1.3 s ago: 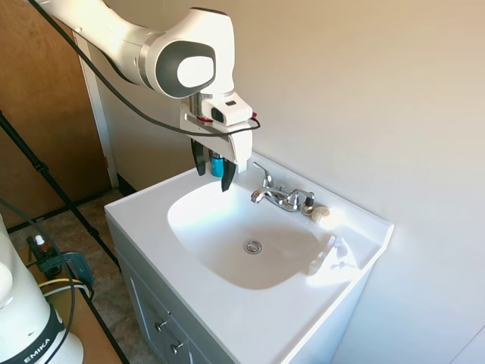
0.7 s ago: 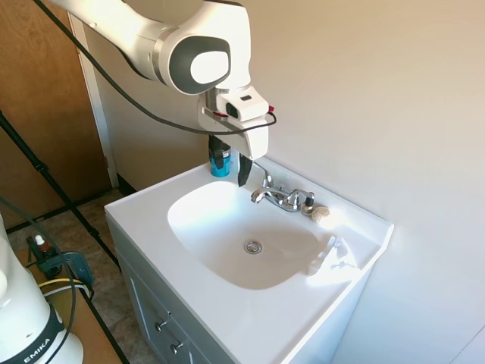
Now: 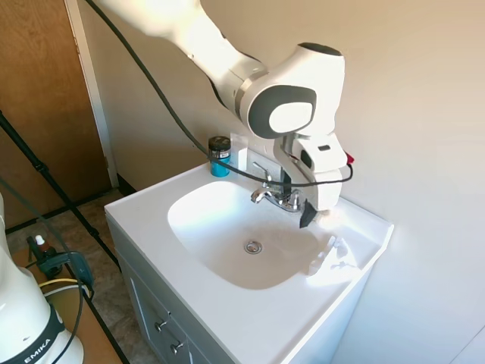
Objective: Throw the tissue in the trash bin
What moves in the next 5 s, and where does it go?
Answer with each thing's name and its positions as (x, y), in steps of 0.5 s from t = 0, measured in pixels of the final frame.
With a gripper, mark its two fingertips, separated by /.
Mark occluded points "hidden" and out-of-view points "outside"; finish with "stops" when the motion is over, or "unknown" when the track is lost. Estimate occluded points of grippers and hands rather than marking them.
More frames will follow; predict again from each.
white crumpled tissue: (332, 263) (332, 263) (332, 263) (332, 263) (331, 261) (328, 256) (327, 244) (314, 202) (261, 138) (216, 120) (194, 128)
gripper: (300, 222)/(284, 199) (324, 250)/(310, 223) (340, 263)/(327, 236) (341, 273)/(328, 245) (339, 273)/(328, 246) (334, 264)/(327, 247) (333, 251)/(332, 248) (328, 204)/(328, 204) (267, 134)/(267, 134) (216, 116)/(216, 116) (186, 123)/(186, 123)

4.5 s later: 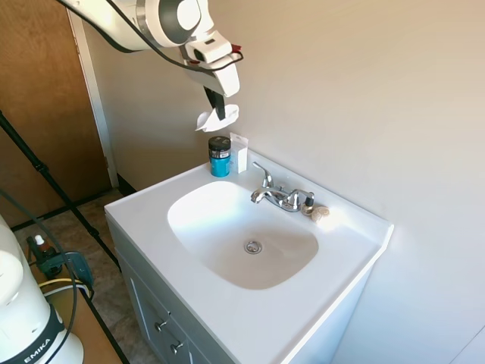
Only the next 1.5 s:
white crumpled tissue: (217, 119) (195, 127) (173, 136) (158, 141)
gripper: (219, 117)/(219, 117) (188, 123)/(188, 123) (168, 130)/(168, 130) (163, 140)/(163, 140)

